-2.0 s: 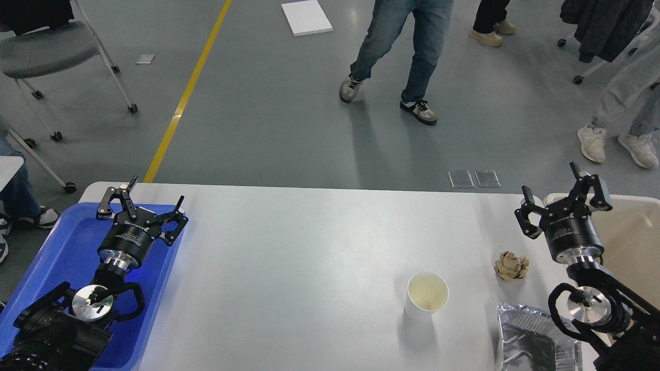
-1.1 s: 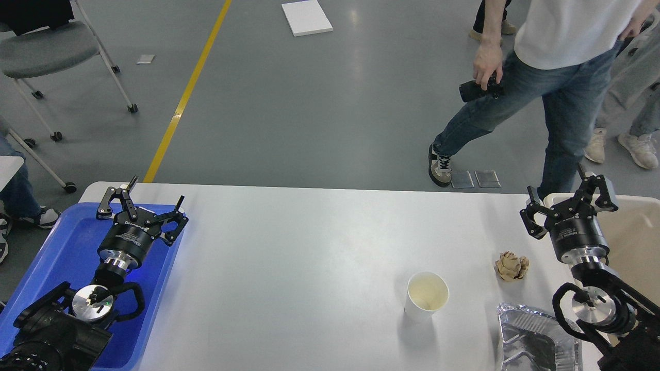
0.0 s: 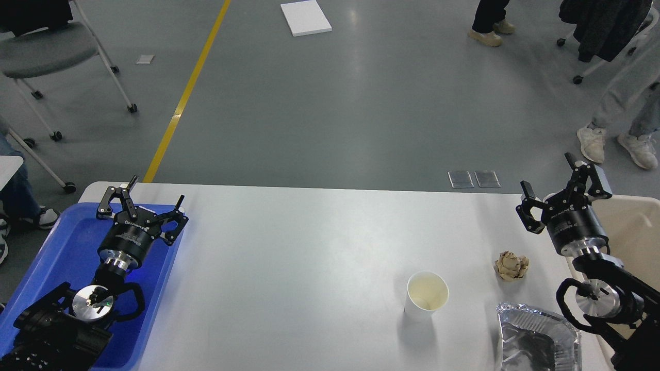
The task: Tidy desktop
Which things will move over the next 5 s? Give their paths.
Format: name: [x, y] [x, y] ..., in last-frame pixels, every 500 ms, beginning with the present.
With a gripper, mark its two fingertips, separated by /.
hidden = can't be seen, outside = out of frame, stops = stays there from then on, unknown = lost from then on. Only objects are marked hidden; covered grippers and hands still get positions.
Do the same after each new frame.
robot's right gripper: [575, 152]/[535, 177] [504, 140]/[487, 175] [482, 144]/[494, 175] [482, 148]/[514, 172] [465, 145]/[513, 147] [441, 158]/[489, 155] [460, 175]/[508, 172] [473, 187]/[527, 190] [467, 192]/[521, 196] [455, 217]/[505, 223] [435, 242]/[480, 253]

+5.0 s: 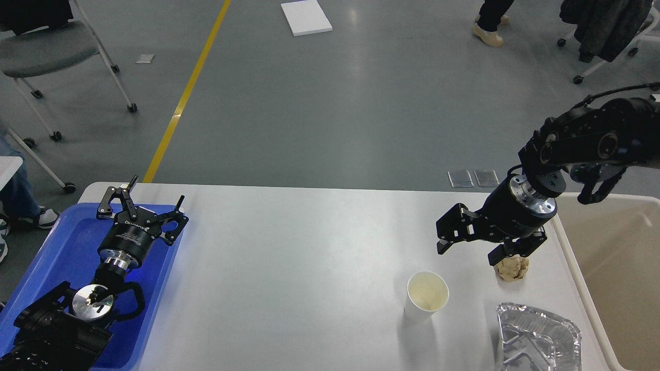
white paper cup: [426, 296] [426, 296] [426, 296] [426, 296] [426, 296] [426, 302] [441, 262] [456, 220] [470, 175] [488, 149] [540, 146]
robot's right gripper: [438, 244]/[485, 255] [420, 235]/[461, 248] [420, 258]/[460, 268] [423, 266]/[463, 275] [424, 285]/[457, 291] [435, 298]/[435, 298] [435, 287]/[435, 287] [460, 237]/[460, 237] [472, 173]/[472, 173] [488, 143]/[488, 143] [537, 144]/[537, 144]

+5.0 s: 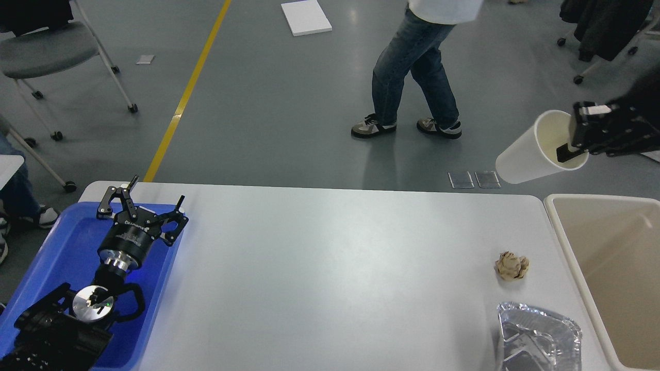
white paper cup: [542, 146] [627, 139] [652, 150] [659, 173] hidden hidden hidden [655, 277] hidden hidden hidden
robot's right gripper: [540, 144]/[540, 144] [626, 134]/[626, 134] outside outside outside outside outside outside outside outside outside

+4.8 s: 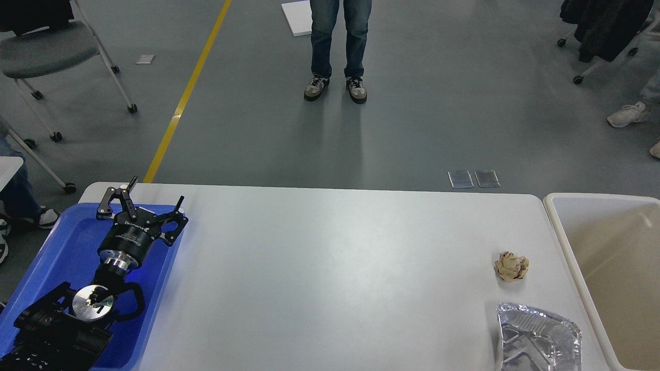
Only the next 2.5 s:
robot's right gripper: outside outside [616, 157]/[625, 199] [541, 181]/[578, 207] [511, 183]/[563, 195] [486, 190]/[540, 194]

